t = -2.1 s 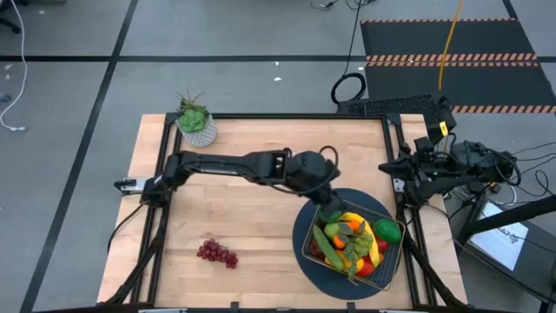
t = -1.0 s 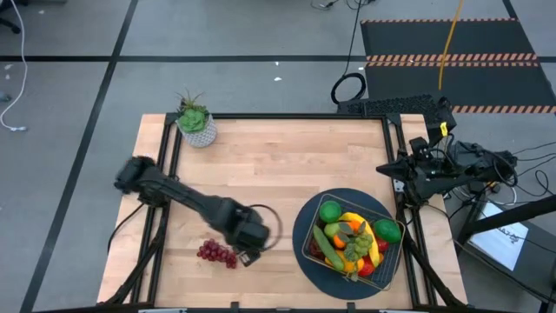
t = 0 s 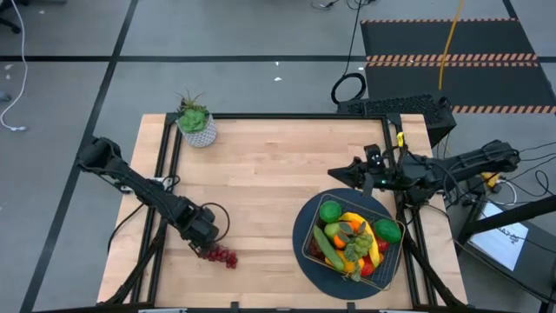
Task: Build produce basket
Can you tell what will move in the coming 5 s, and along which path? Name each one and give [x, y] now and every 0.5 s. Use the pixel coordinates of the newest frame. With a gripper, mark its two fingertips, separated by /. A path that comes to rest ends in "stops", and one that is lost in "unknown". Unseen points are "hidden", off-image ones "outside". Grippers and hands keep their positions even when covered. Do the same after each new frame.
red grape bunch: [217, 254] [225, 257] [229, 259] [233, 259] [249, 261] [249, 260] [250, 260] [252, 259] [258, 258] [259, 255] [260, 244]
robot's left gripper: [192, 237]/[197, 244] [222, 260]/[223, 263] [203, 250]/[203, 260] [215, 253]/[214, 263] [233, 250]/[232, 261] [232, 247]/[232, 257] [229, 252]/[229, 262] [236, 252]/[237, 259] [245, 248]/[245, 248] [249, 244]/[249, 245] [254, 236]/[254, 236]
robot's right gripper: [329, 171]/[329, 171] [324, 172]/[324, 172] [326, 178]/[326, 178] [327, 178]/[327, 178] [327, 178]/[327, 178] [327, 178]/[327, 178] [327, 178]/[327, 178] [327, 179]/[327, 179] [327, 179]/[327, 179] [325, 180]/[325, 180] [294, 208]/[295, 205]

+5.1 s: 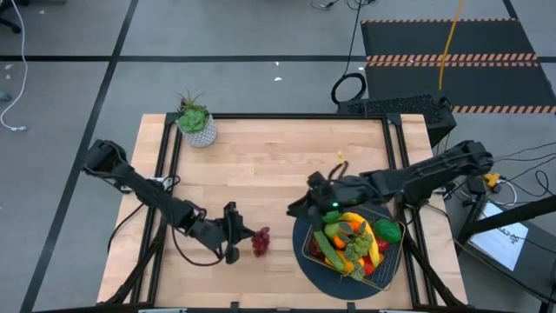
red grape bunch: [261, 241] [272, 230] [277, 219] [280, 215] [280, 214] [279, 211] [289, 202] [307, 190] [324, 177] [327, 173] [326, 171]
robot's left gripper: [255, 235]/[255, 235] [266, 223]/[266, 223] [277, 206]/[277, 206] [279, 204]/[279, 204] [279, 205]/[279, 205] [281, 203]/[281, 204] [265, 183]/[268, 193] [255, 185]/[257, 193] stops
robot's right gripper: [288, 212]/[289, 207] [280, 214]/[280, 209] [278, 208]/[279, 203] [279, 205]/[280, 200] [280, 204]/[281, 199] [280, 202]/[280, 202] [287, 201]/[287, 201] [312, 182]/[312, 182] [334, 162]/[334, 162] [339, 157]/[339, 157] [340, 155]/[340, 155]

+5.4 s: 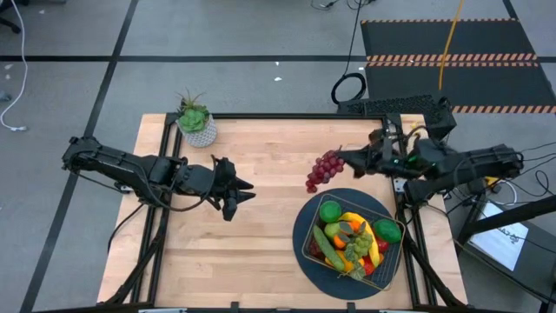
red grape bunch: [325, 169] [324, 170] [324, 180] [328, 190] [328, 186] [342, 204] [355, 220] [366, 234] [378, 248] stops
robot's left gripper: [254, 187]/[256, 195] [254, 187]/[257, 194] [254, 186]/[257, 194] [255, 186]/[257, 193] [255, 186]/[257, 193] [255, 188]/[257, 195] [253, 193]/[255, 201] [254, 190]/[255, 197] [254, 190]/[255, 197] [255, 184]/[257, 191] [256, 173]/[258, 181]
robot's right gripper: [338, 152]/[338, 152] [336, 156]/[336, 156] [333, 169]/[333, 169] [338, 185]/[338, 185] [336, 185]/[336, 185] [345, 203]/[345, 203] [364, 234]/[364, 234] [381, 261]/[381, 261] [388, 247]/[388, 247] [384, 232]/[385, 232] [381, 226]/[386, 221]

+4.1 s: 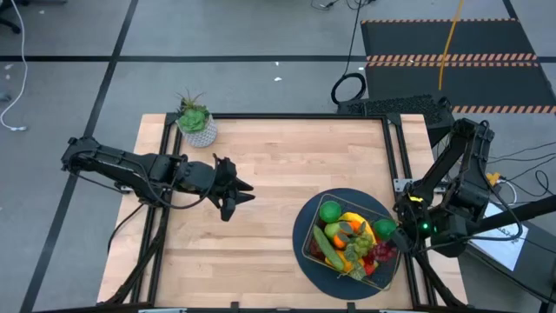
robot's left gripper: [254, 189]/[256, 197] [255, 182]/[257, 190] [256, 170]/[258, 178] [262, 164]/[264, 169] [264, 159]/[265, 159] [265, 160]/[265, 160] [255, 164]/[255, 164] [250, 164]/[250, 165] stops
robot's right gripper: [389, 245]/[389, 245] [384, 232]/[386, 231] [380, 221]/[385, 216] [370, 188]/[370, 183] [367, 172]/[367, 172] [342, 177]/[342, 177] [339, 185]/[339, 185] [347, 197]/[347, 197] [351, 200]/[351, 200] [353, 198]/[353, 198] [350, 193]/[350, 193]

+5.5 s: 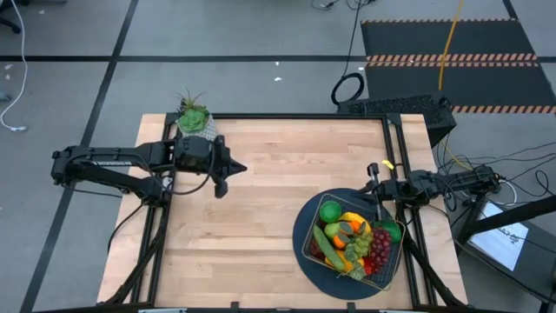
robot's left gripper: [247, 169]/[247, 169] [249, 171]/[249, 172] [246, 172]/[246, 172] [236, 178]/[236, 178] [228, 178]/[228, 178] [227, 181]/[227, 181] [226, 187]/[226, 187] [219, 182]/[219, 182] stops

